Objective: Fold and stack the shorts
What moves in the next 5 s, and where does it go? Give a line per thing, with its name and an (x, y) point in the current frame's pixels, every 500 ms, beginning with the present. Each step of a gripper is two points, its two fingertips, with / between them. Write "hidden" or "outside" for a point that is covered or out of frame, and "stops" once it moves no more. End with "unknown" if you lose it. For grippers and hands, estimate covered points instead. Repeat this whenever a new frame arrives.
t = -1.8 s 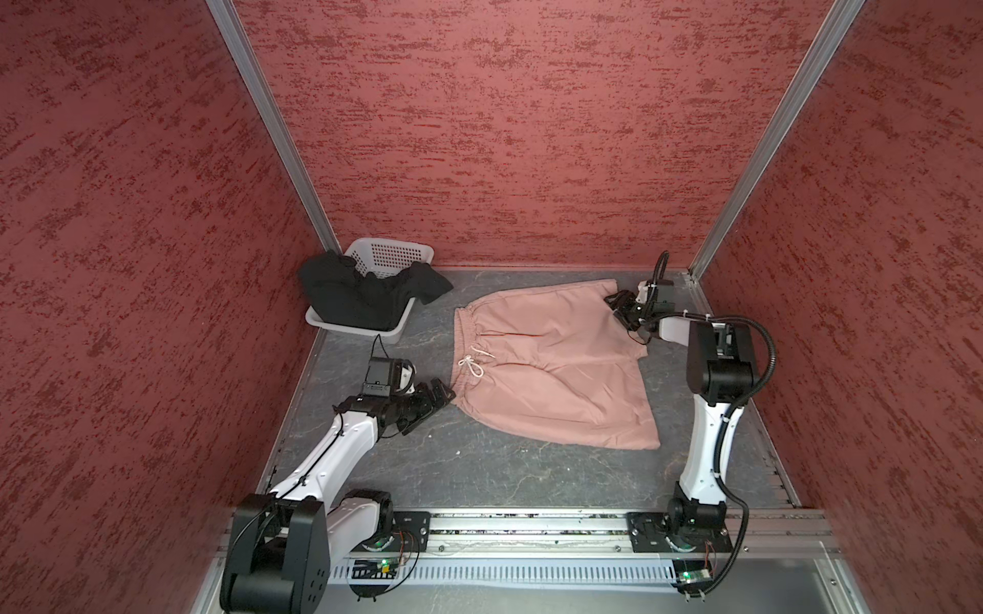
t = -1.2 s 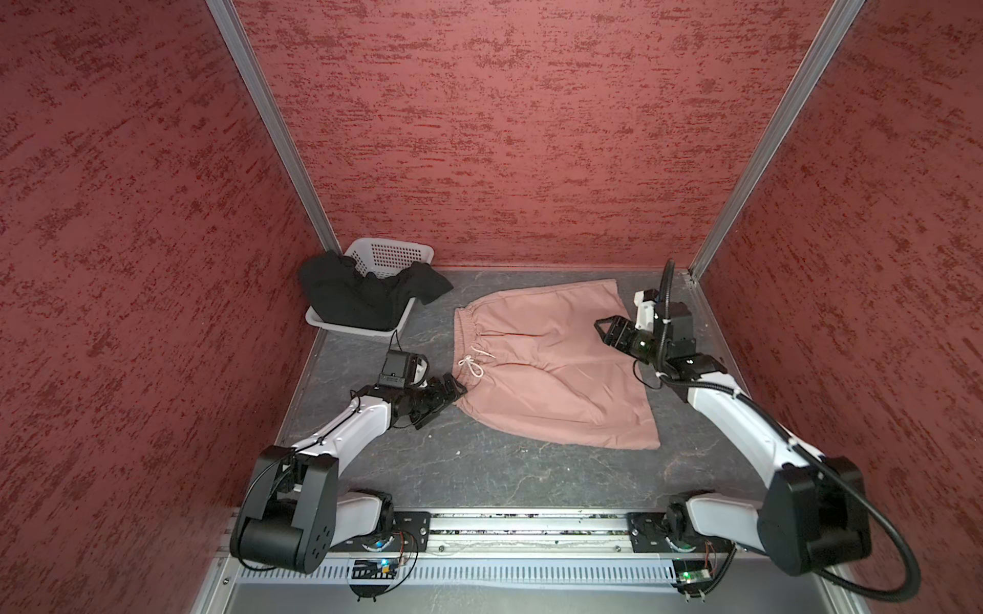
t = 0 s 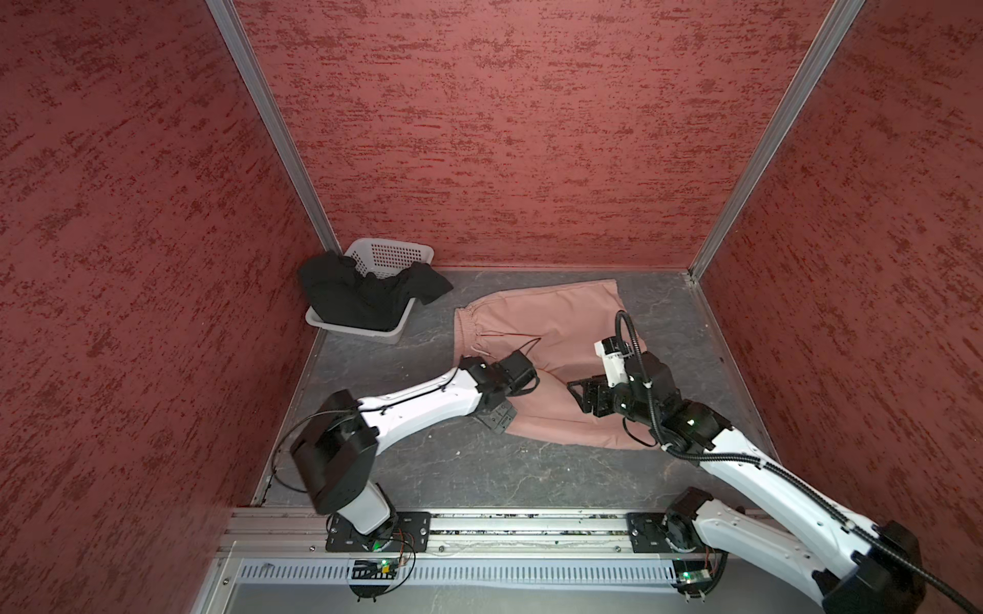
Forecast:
pink shorts: (559, 364) (559, 364) (559, 364) (560, 363) (560, 363) (560, 363) (556, 363) (555, 358) (551, 359) (547, 357) (544, 348)
robot's left gripper: (466, 392)/(497, 418) (433, 394)/(472, 388) (442, 426)/(464, 398) (450, 412)/(465, 389) (457, 394)/(460, 390) (459, 388)/(460, 387) (454, 393)/(455, 392) (452, 383)/(453, 382) (442, 394)/(443, 394) (437, 391)/(439, 390) (440, 357)/(442, 356)
robot's right gripper: (567, 386)/(590, 380) (573, 386)/(596, 381) (585, 399)/(608, 402) (606, 420)/(633, 430) (630, 424)/(657, 447) (637, 443)/(655, 471) (643, 439)/(652, 454) (662, 418)/(663, 419) (675, 416)/(675, 416) (677, 368)/(678, 368) (654, 321)/(655, 321)

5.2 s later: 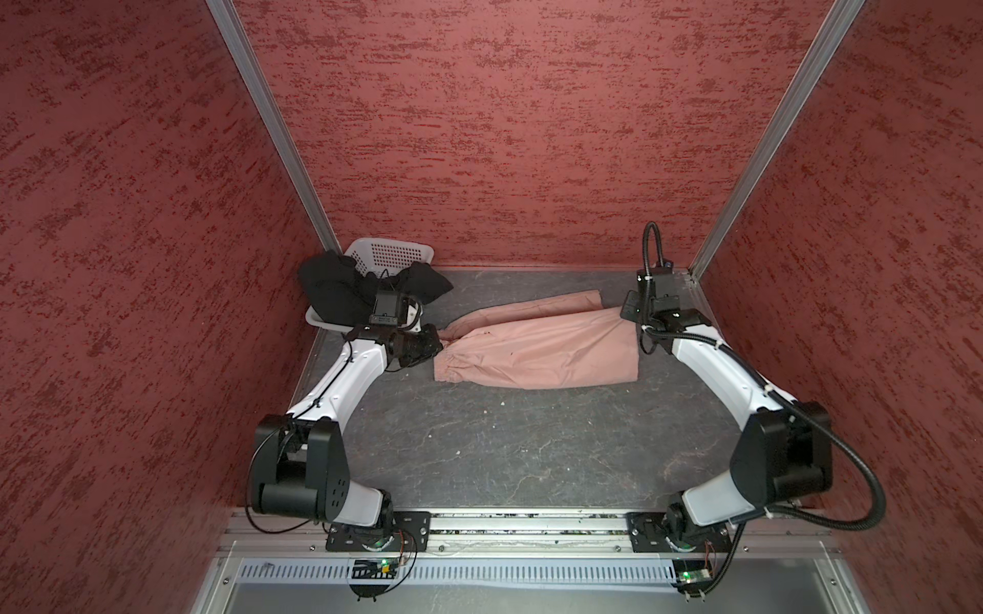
robot's left gripper: (439, 348)/(440, 347) (435, 331)/(436, 330) (421, 305)/(450, 294) (427, 344)/(458, 333) (428, 369)/(457, 355) (443, 354)/(447, 352) (445, 384)/(448, 383) (418, 382)/(449, 365) (430, 362)/(459, 349) (437, 370)/(463, 359) (447, 362)/(457, 358)
robot's right gripper: (643, 303)/(643, 303) (613, 286)/(613, 286) (593, 278)/(616, 282) (608, 317)/(636, 327) (610, 349)/(633, 361) (615, 362)/(618, 363) (643, 380)/(652, 387) (642, 348)/(666, 363) (611, 324)/(632, 333) (608, 321)/(614, 324) (612, 309)/(612, 310)

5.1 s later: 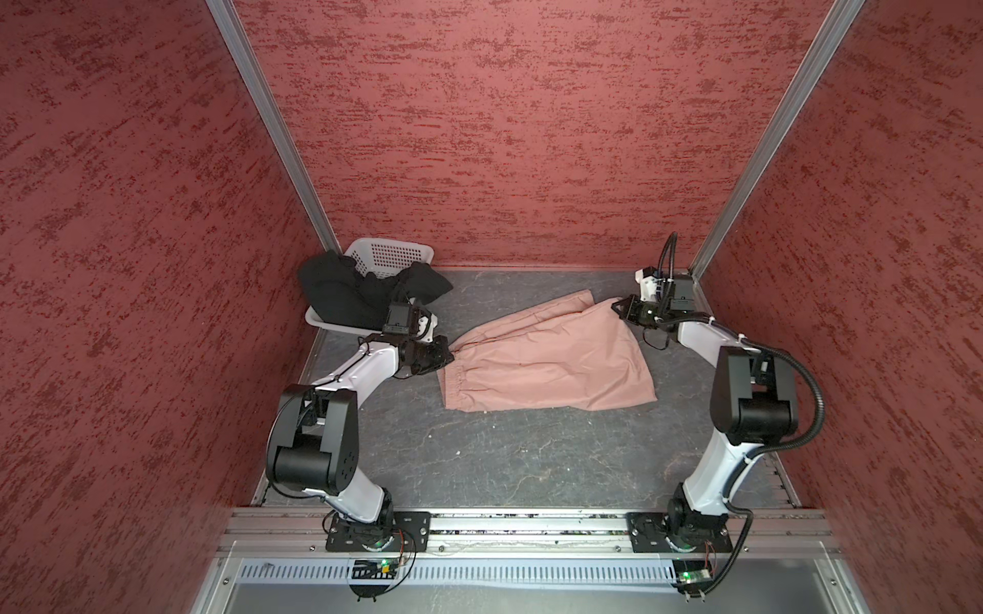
robot's left gripper: (452, 358)/(453, 358) (438, 358)/(456, 352) (449, 364)/(460, 361) (452, 350)/(453, 350) (442, 348)/(443, 348) (436, 348)/(437, 348) (414, 352)/(444, 341) (455, 337)/(486, 333) (454, 367)/(484, 361) (452, 353)/(482, 348) (432, 351)/(463, 341)
robot's right gripper: (614, 305)/(615, 305) (619, 299)/(620, 299) (616, 303)/(617, 303) (619, 298)/(620, 298) (625, 288)/(626, 288) (611, 283)/(611, 283) (603, 282)/(621, 286) (570, 303)/(585, 305) (568, 338)/(584, 345) (600, 344)/(616, 356) (566, 338)/(583, 346)

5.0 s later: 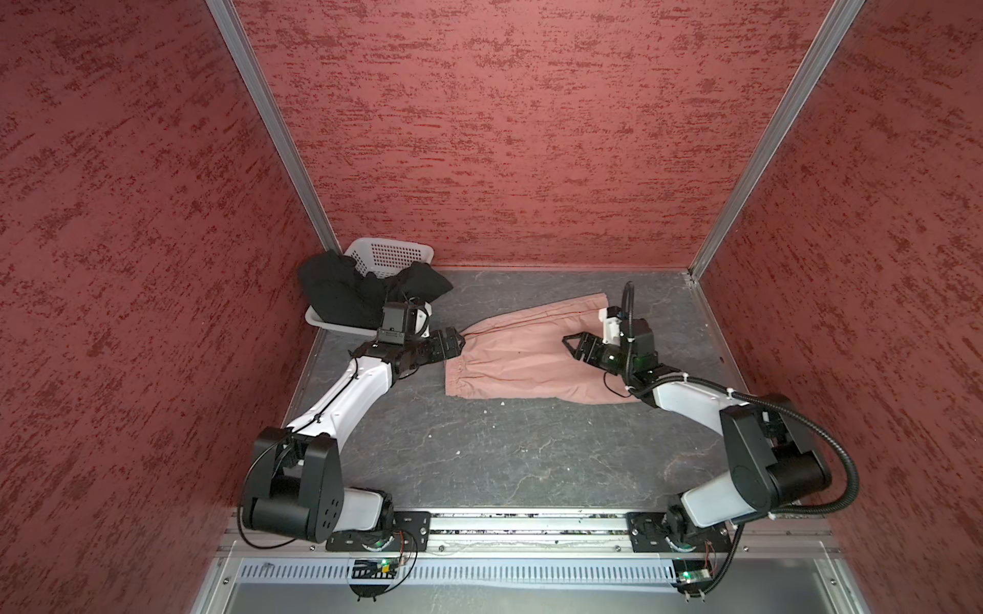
pink shorts: (553, 355) (569, 366) (579, 373) (579, 373) (579, 373) (579, 373) (579, 373) (577, 373) stops
robot's left gripper: (432, 351)/(463, 341) (427, 362)/(458, 351) (426, 362)/(457, 351) (383, 348)/(423, 338) (346, 348)/(390, 330) (356, 374)/(397, 355) (365, 384)/(405, 367) (367, 390)/(406, 371) (412, 409)/(438, 386) (445, 410)/(467, 389) (454, 392)/(474, 372)
robot's right gripper: (566, 338)/(583, 346) (561, 367)/(578, 378) (592, 353)/(614, 362) (499, 368)/(525, 351) (479, 397)/(501, 368) (477, 423)/(491, 389) (477, 420)/(492, 386) (485, 402)/(489, 396) (488, 391)/(490, 389) (485, 402)/(486, 400) (483, 400)/(485, 398)

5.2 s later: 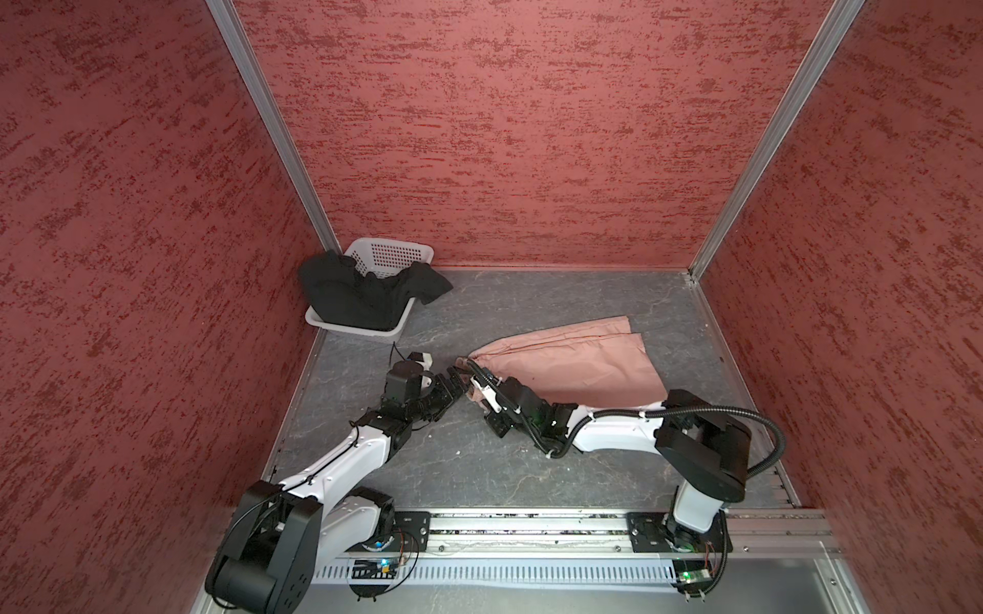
pink shorts: (570, 373) (568, 373) (568, 375) (561, 379) (541, 389) (515, 390) (490, 384) (491, 385) (493, 385) (486, 384) (479, 382)
robot's left gripper: (455, 396)/(475, 375) (467, 399)/(488, 380) (478, 382)/(480, 380) (472, 373)/(473, 372) (451, 371)/(452, 370) (433, 366)/(435, 365) (415, 351)/(417, 351) (416, 355)/(418, 354) (415, 351)/(417, 351) (413, 348)/(415, 347) (402, 342)/(404, 341)
robot's right gripper: (483, 402)/(485, 400) (482, 404)/(484, 402) (479, 412)/(490, 399) (507, 369)/(526, 359) (533, 383)/(534, 383) (494, 409)/(494, 409) (483, 394)/(484, 394) (467, 446)/(467, 446) (474, 390)/(475, 390) (462, 364)/(463, 364) (468, 369)/(470, 368)

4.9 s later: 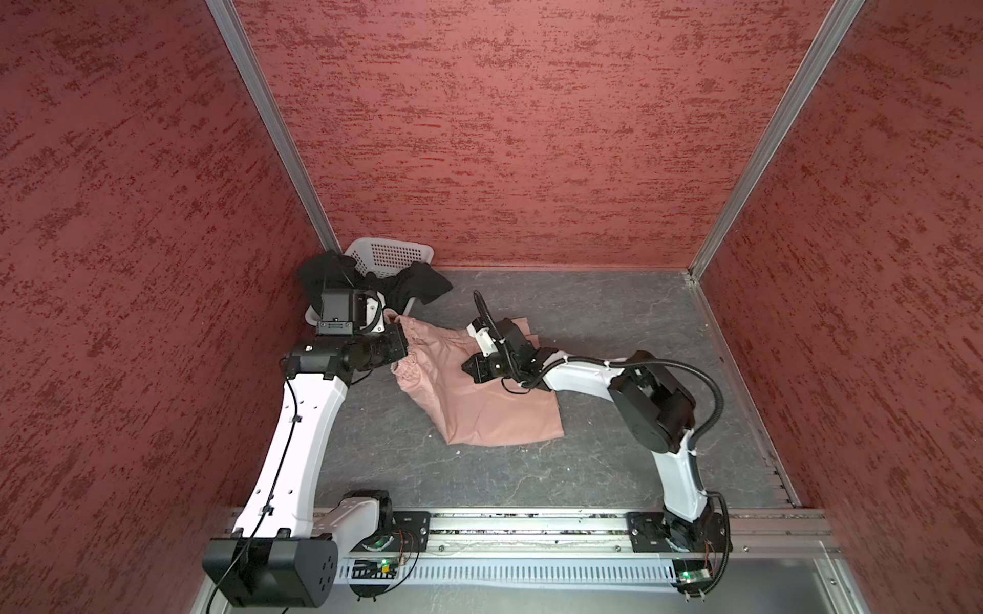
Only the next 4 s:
pink shorts: (478, 382) (485, 381) (491, 384) (499, 385) (508, 387) (513, 388) stops
robot's left gripper: (403, 344)/(405, 343) (421, 337)/(423, 337) (437, 338)/(439, 338) (465, 344)/(467, 343) (516, 352)/(518, 352) (520, 336)/(558, 340) (455, 350)/(491, 345) (466, 379)/(498, 373) (467, 376)/(500, 370)
robot's right gripper: (464, 366)/(466, 366) (513, 391)/(515, 391) (544, 370)/(556, 369) (544, 382)/(547, 382) (540, 379)/(546, 379) (550, 360)/(569, 362) (553, 358)/(560, 357) (553, 429)/(557, 428) (552, 395)/(559, 395)

